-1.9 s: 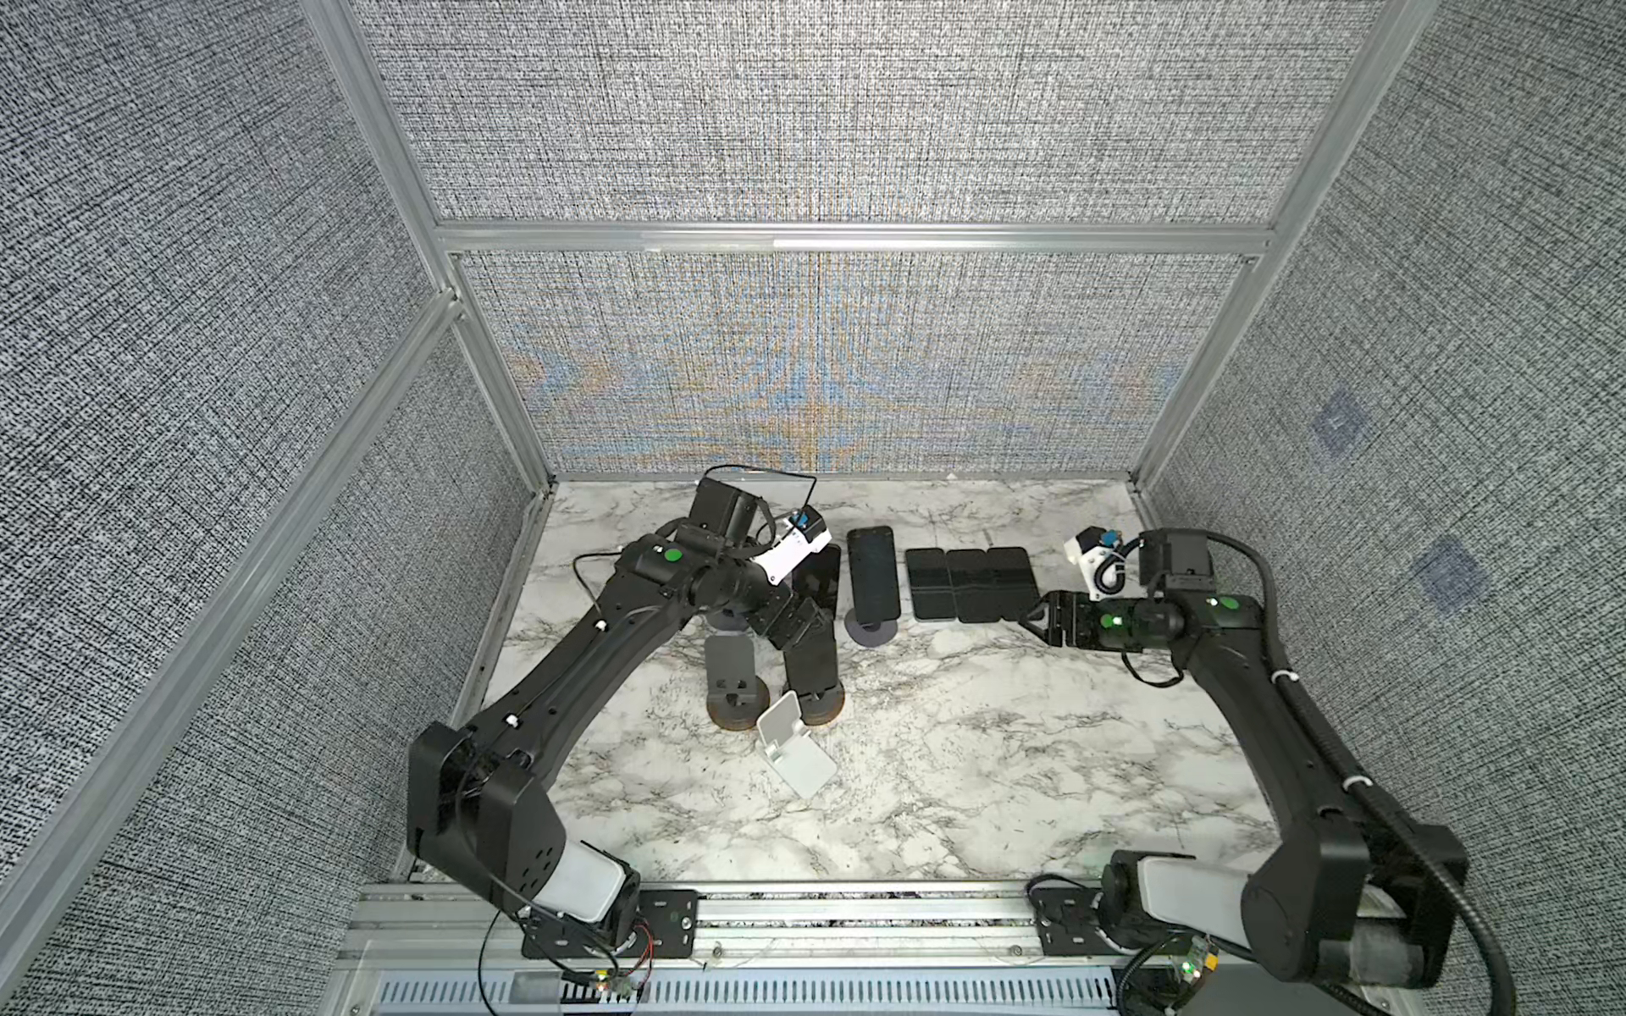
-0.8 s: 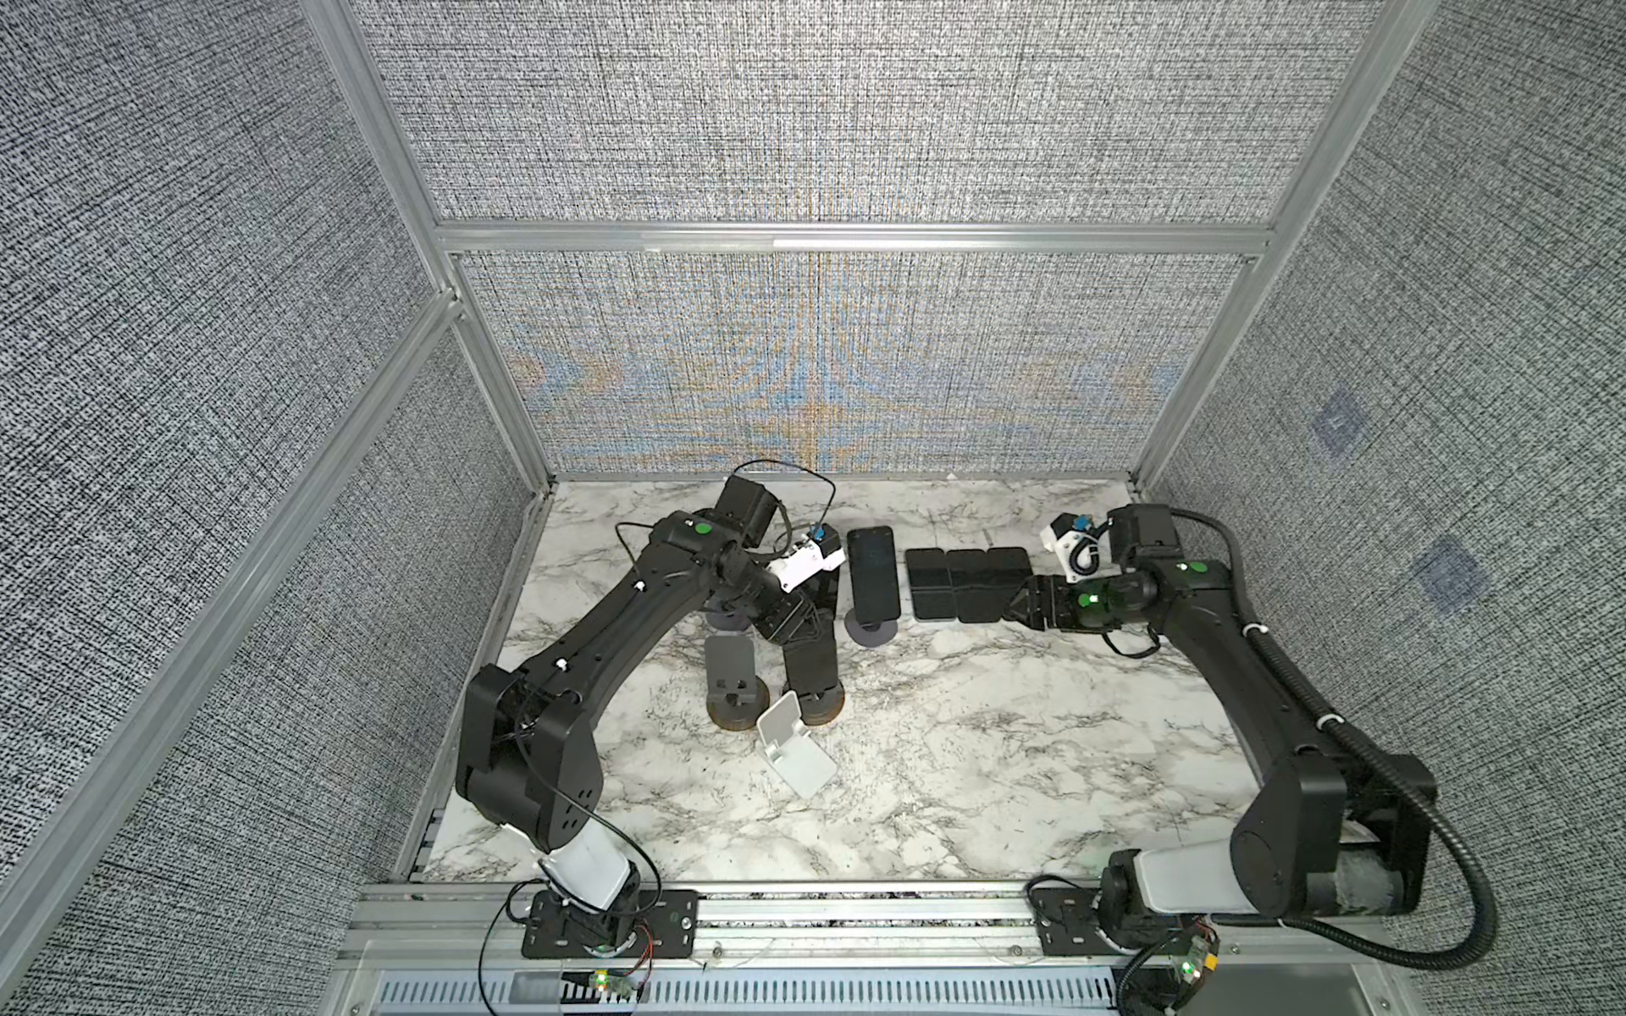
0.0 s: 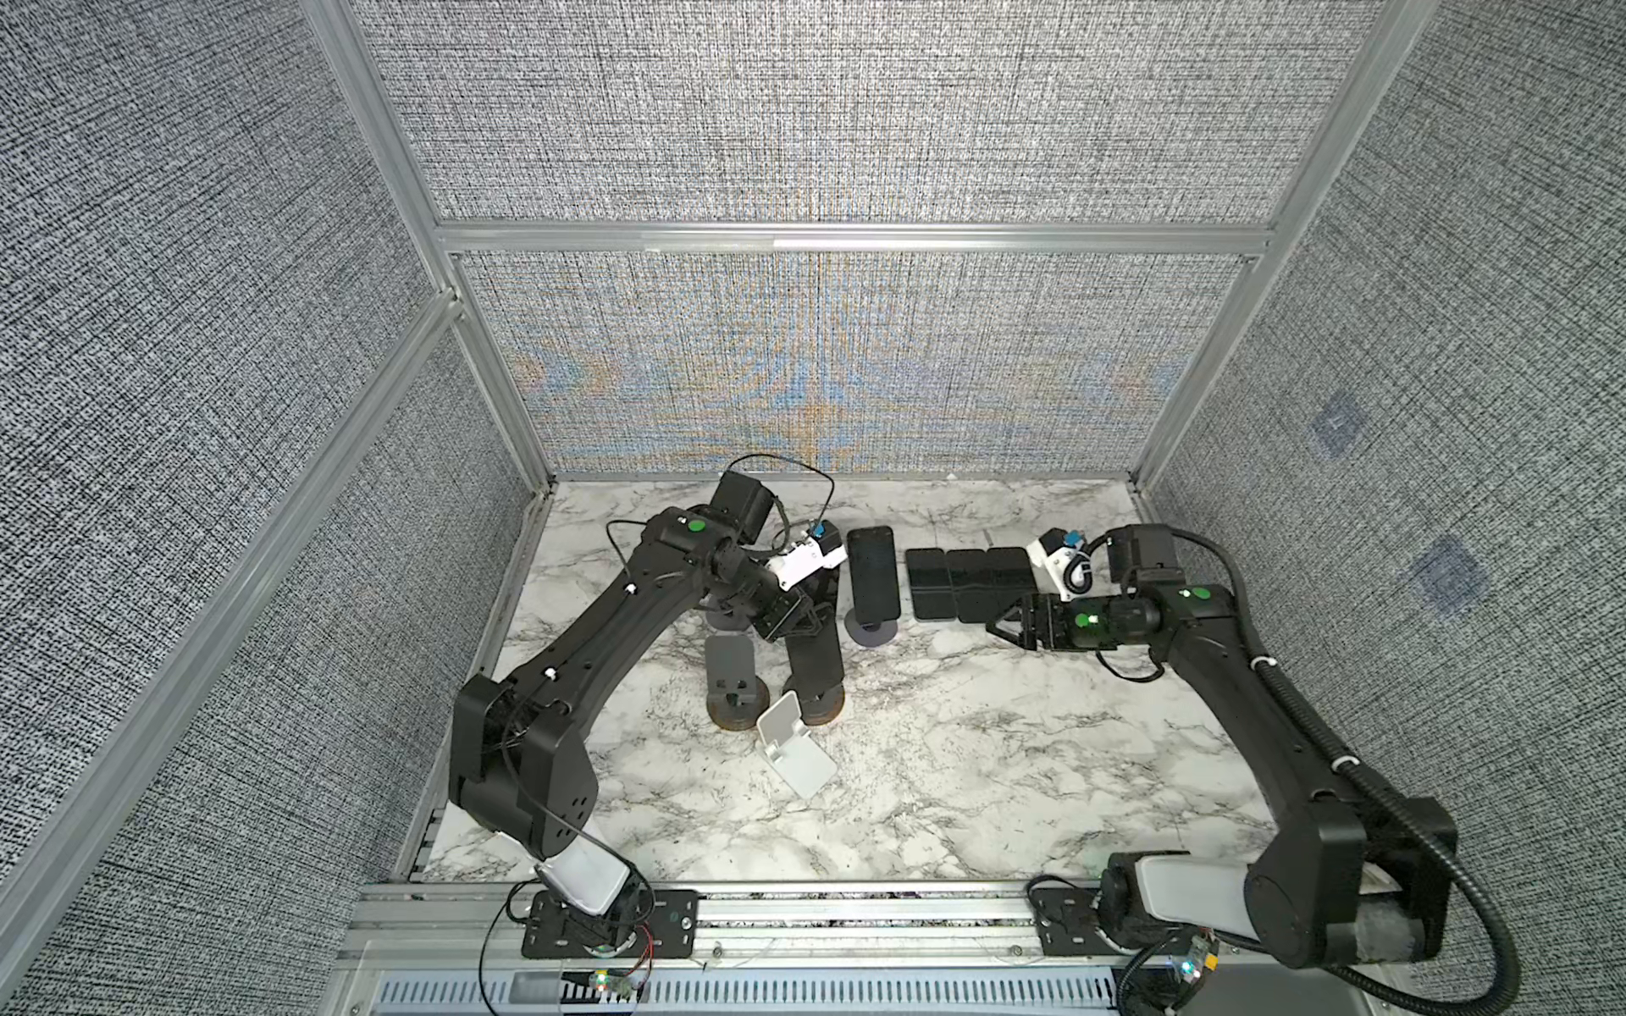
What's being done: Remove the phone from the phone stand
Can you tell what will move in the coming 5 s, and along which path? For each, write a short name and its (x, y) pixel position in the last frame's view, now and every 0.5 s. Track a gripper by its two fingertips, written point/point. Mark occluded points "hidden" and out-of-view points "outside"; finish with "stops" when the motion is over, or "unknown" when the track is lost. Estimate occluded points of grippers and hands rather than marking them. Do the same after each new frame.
black smartphone: (813, 653) (828, 635) (862, 624) (869, 625) (870, 624) (871, 623) (882, 622) (936, 622) (1035, 658) stops
robot's left gripper: (814, 625)/(816, 628) (827, 612)/(829, 615) (849, 591)/(852, 593) (851, 586)/(854, 586) (851, 585)/(854, 585) (849, 584)/(852, 584) (848, 583)/(858, 584) (831, 574)/(855, 578) (819, 564)/(843, 567) stops
robot's right gripper: (987, 626)/(1018, 628) (976, 612)/(1003, 609) (905, 652)/(940, 614) (837, 647)/(882, 594) (845, 635)/(888, 596) (850, 636)/(877, 610) (853, 630)/(884, 606) (911, 631)/(946, 617) (1016, 670)/(1052, 670) stops

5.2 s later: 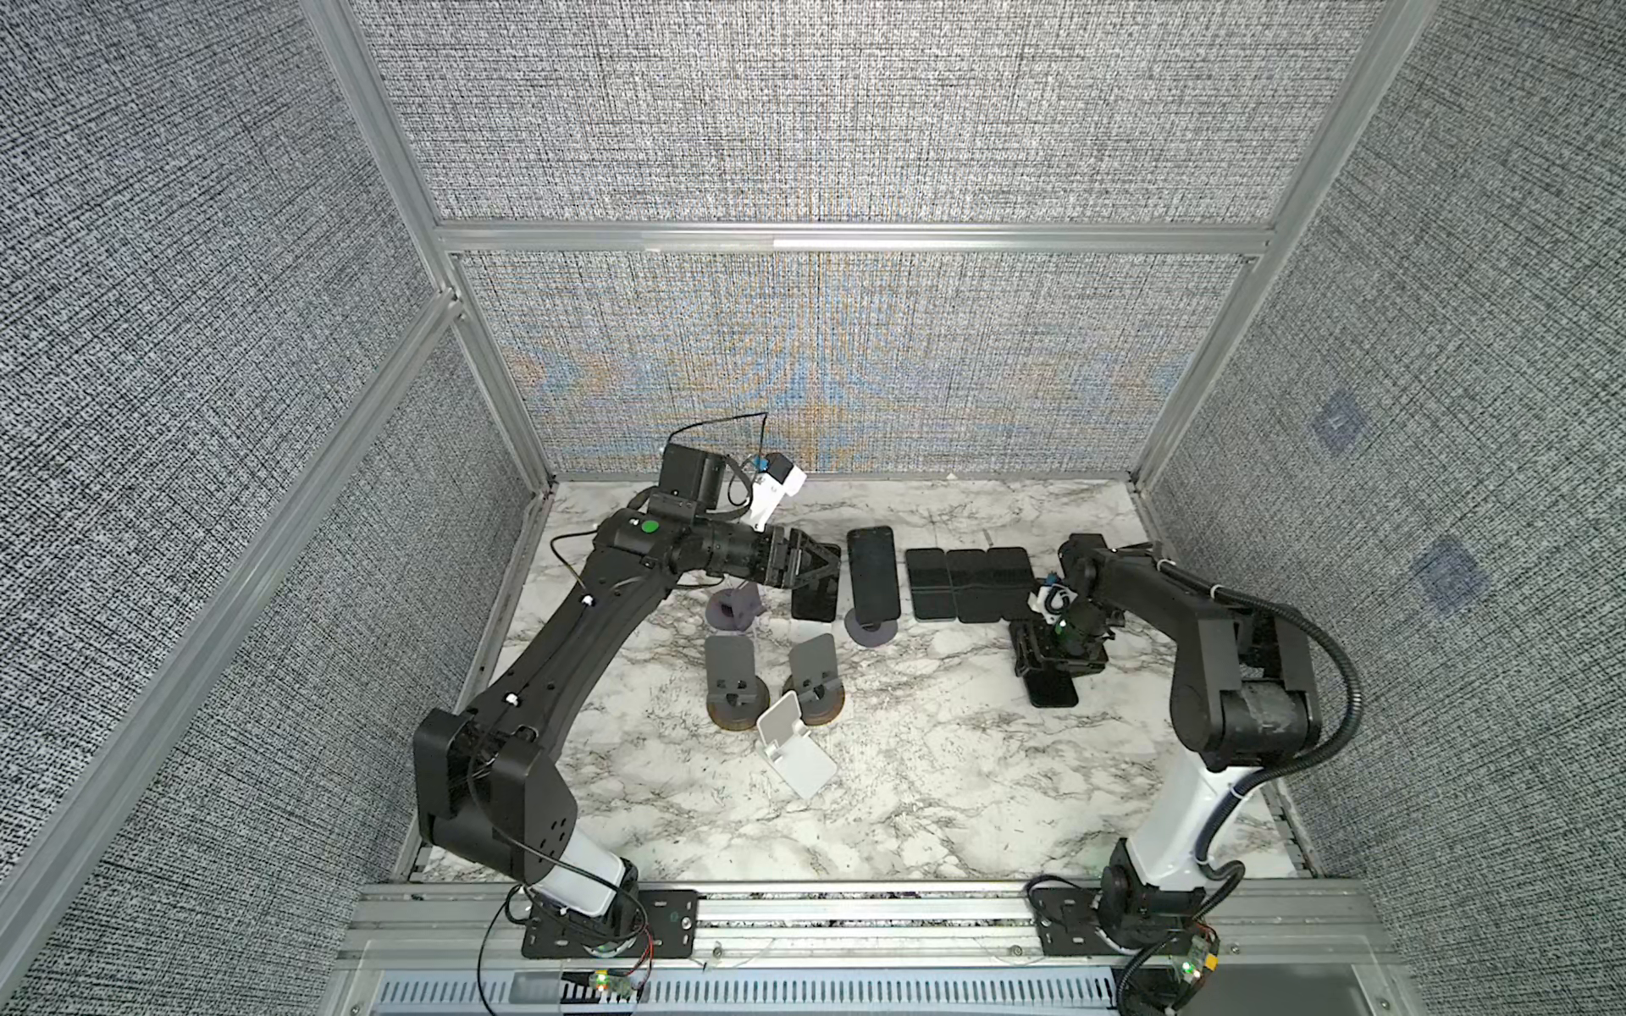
robot's right gripper: (1020, 677)/(1058, 680) (1019, 677)/(1060, 680) (1020, 677)/(1061, 680) (1022, 678)/(1061, 678) (1023, 676)/(1061, 675) (1015, 678)/(1059, 675) (1015, 661)/(1055, 657) (1016, 658)/(1055, 655) (1017, 674)/(1057, 672) (1018, 598)/(1065, 596) (1001, 526)/(1022, 526)

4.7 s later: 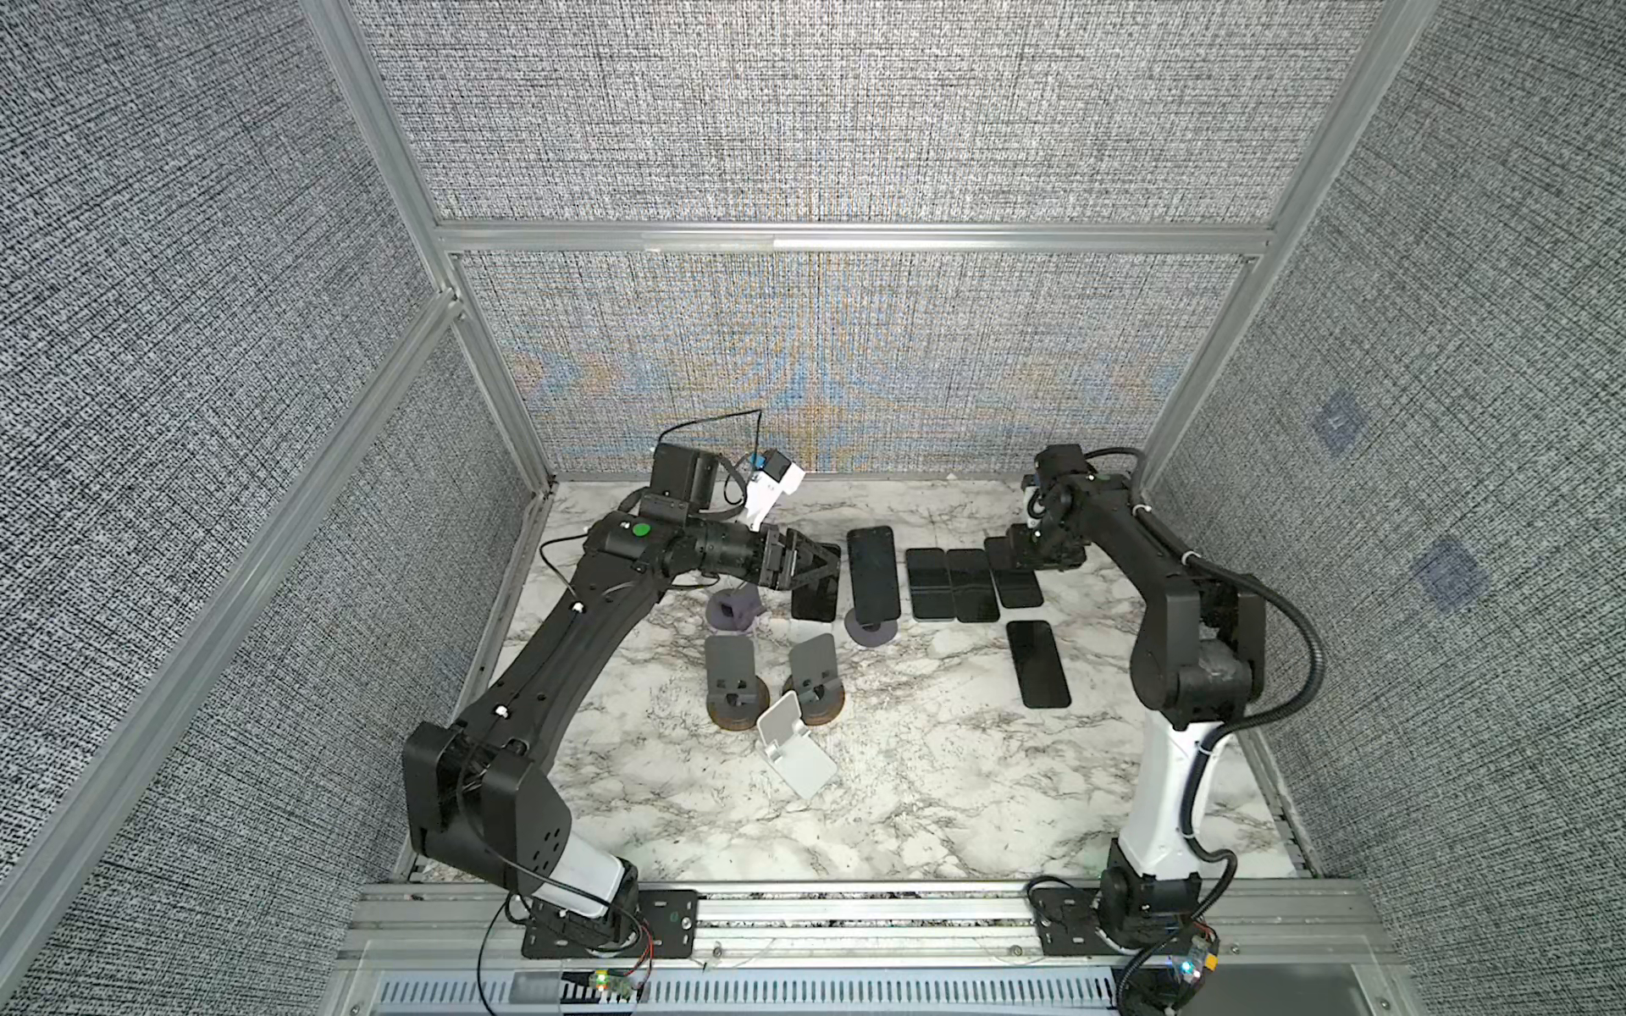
black smartphone: (816, 582) (816, 582) (816, 582) (816, 582) (816, 582) (816, 582) (816, 582) (816, 585) (817, 578) (814, 549) (872, 588)
robot's left gripper: (812, 558)/(837, 565) (809, 555)/(834, 563) (806, 554)/(832, 561) (805, 554)/(830, 561) (795, 551)/(824, 560) (787, 515)/(819, 536) (812, 526)/(833, 547) (810, 556)/(825, 573) (817, 560)/(819, 563) (809, 539)/(811, 542) (859, 553)/(861, 554)
robot's right gripper: (1012, 564)/(1046, 563) (998, 524)/(1017, 524) (993, 532)/(1011, 532) (998, 542)/(1016, 541) (1014, 513)/(1053, 514) (1004, 594)/(1040, 598) (1011, 623)/(1046, 626) (1013, 630)/(1048, 635) (1018, 637)/(1054, 641) (1007, 640)/(1040, 641) (957, 612)/(975, 603)

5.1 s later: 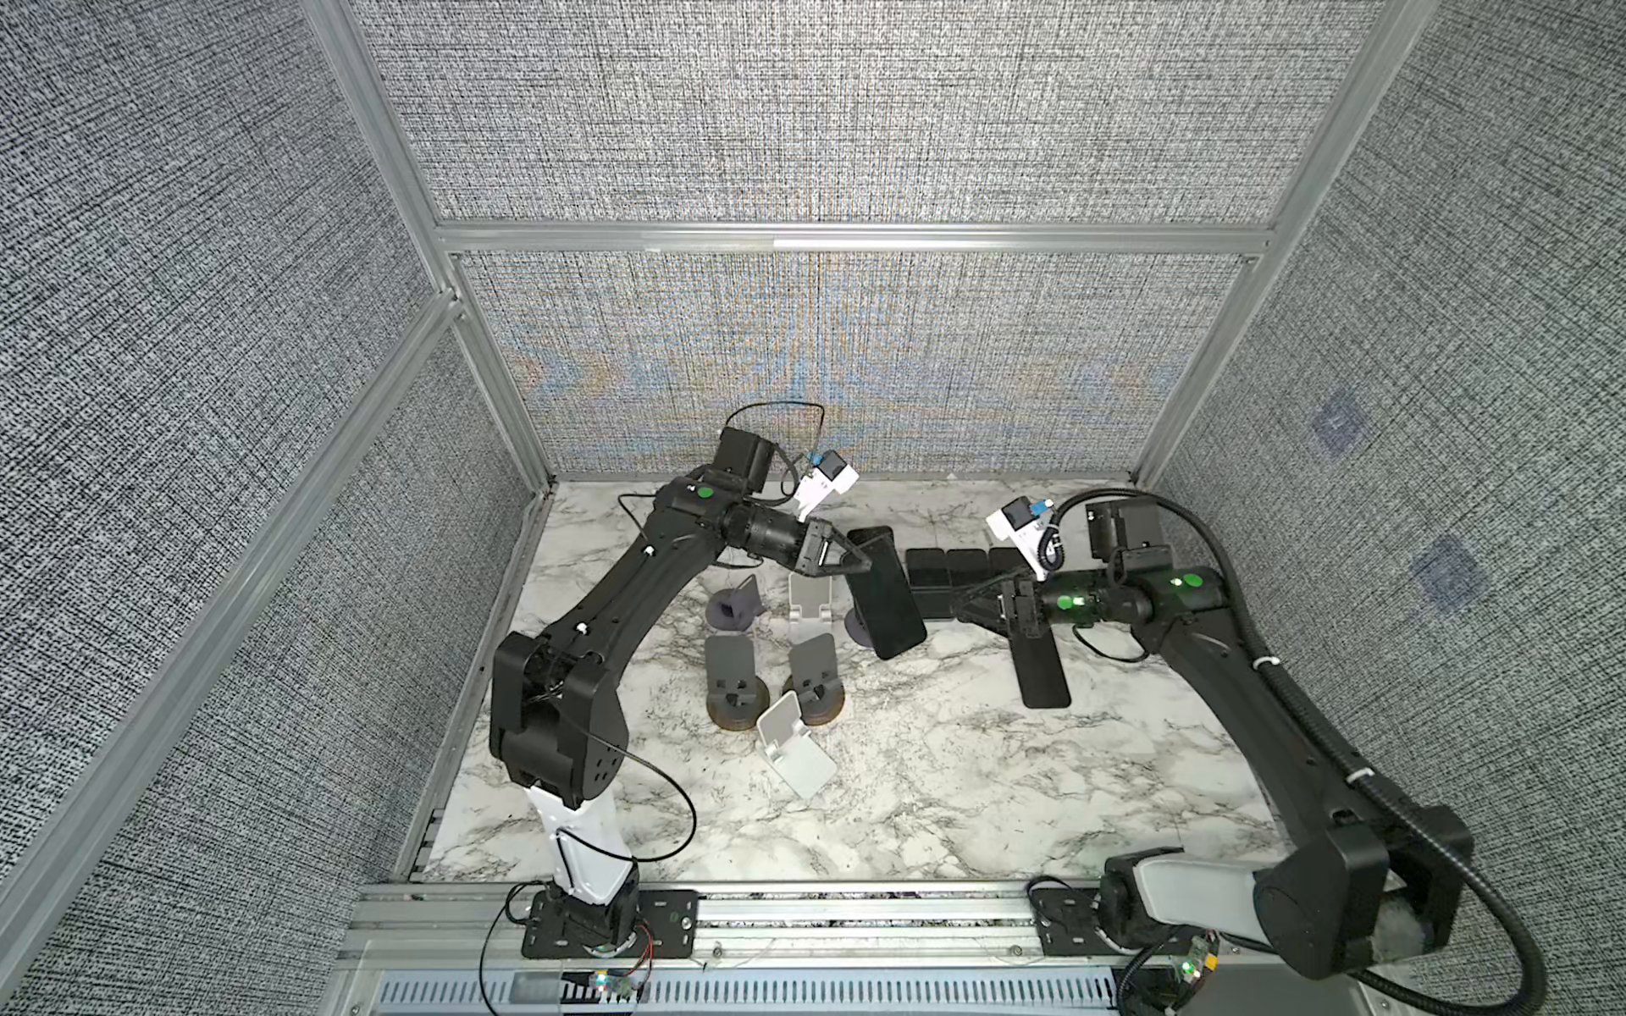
black smartphone: (887, 599) (915, 610) (925, 603) (940, 586) (943, 580) (945, 575) (970, 592) (990, 640) (989, 660) (998, 665) (1005, 665)
robot's left gripper: (867, 564)/(869, 564) (895, 571)/(897, 571) (901, 574)/(904, 577) (919, 573)/(929, 576) (934, 569)/(941, 572) (939, 577)/(943, 578) (958, 591)/(961, 592) (990, 634)/(995, 634) (989, 660)/(993, 659) stops
robot's right gripper: (951, 608)/(967, 599) (929, 613)/(934, 610) (930, 610)/(930, 610) (953, 585)/(953, 585) (952, 585)/(952, 585) (956, 579)/(956, 579) (982, 568)/(995, 572) (1062, 620)/(1094, 629) (1078, 631)/(1108, 640) (1074, 636)/(1092, 642) (1076, 641)/(1078, 642)

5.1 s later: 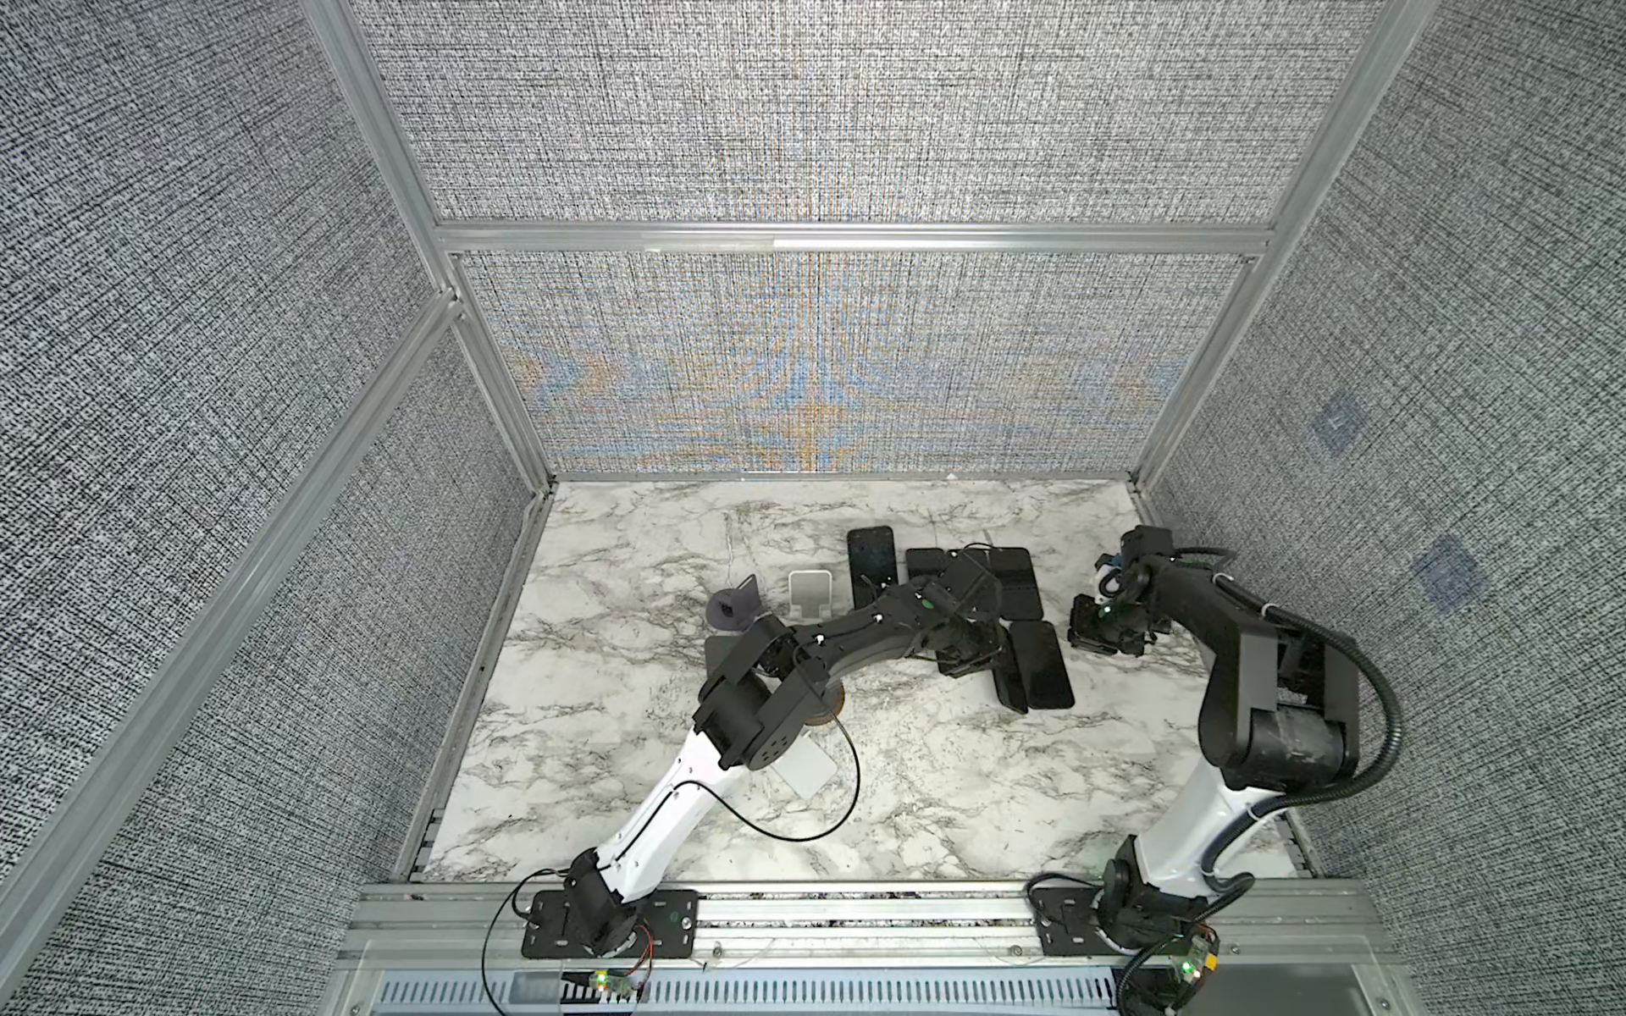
robot's left gripper: (999, 664)/(1003, 662) (993, 663)/(999, 661) (977, 667)/(995, 659) (972, 664)/(1017, 647) (967, 663)/(1019, 645) (973, 660)/(1025, 643) (958, 662)/(1011, 646) (953, 659)/(1009, 644) (959, 636)/(1019, 631) (950, 587)/(1015, 599) (856, 536)/(921, 546)
robot's right gripper: (1072, 643)/(1074, 644) (1062, 652)/(1063, 652) (1055, 650)/(1057, 651) (1065, 651)/(1066, 652) (1071, 652)/(1072, 652) (1070, 650)/(1072, 650) (1065, 656)/(1069, 657) (1055, 645)/(1058, 646) (1069, 630)/(1080, 634) (1070, 621)/(1090, 629) (1027, 620)/(1046, 627)

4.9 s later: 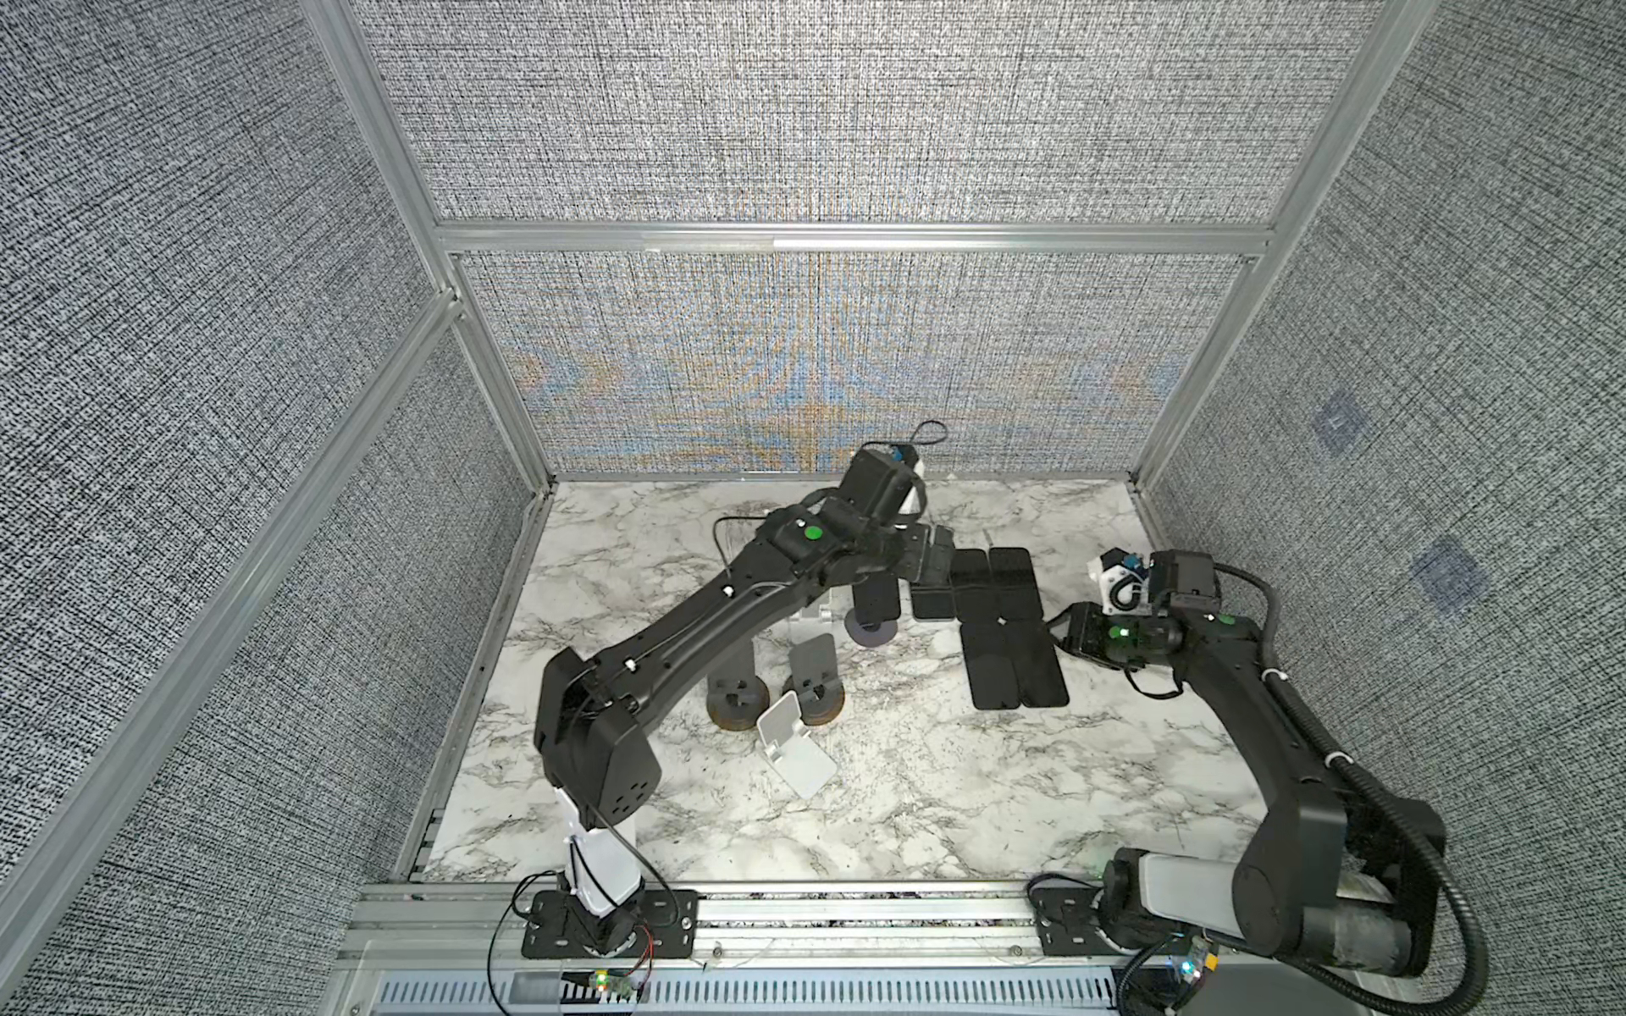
dark blue-black smartphone: (874, 574) (874, 574) (874, 574) (874, 574) (874, 574) (879, 569) (920, 582) (938, 584) (935, 584) (942, 565) (940, 561)
robot's left gripper: (883, 536)/(950, 550) (806, 564)/(855, 566) (821, 525)/(854, 529) (845, 540)/(868, 542) (860, 544)/(871, 543) (867, 539)/(869, 539) (908, 545)/(910, 546) (923, 548)/(925, 548) (927, 550)/(934, 548) (932, 569)/(941, 568) (935, 566)/(938, 566)
robot's right gripper: (1042, 629)/(1062, 637) (948, 589)/(960, 588) (992, 602)/(1003, 606) (997, 632)/(1008, 638) (997, 637)/(1008, 642) (996, 633)/(1006, 639) (972, 588)/(980, 590) (956, 576)/(956, 578) (949, 575)/(949, 575) (957, 559)/(957, 559) (954, 556)/(954, 560)

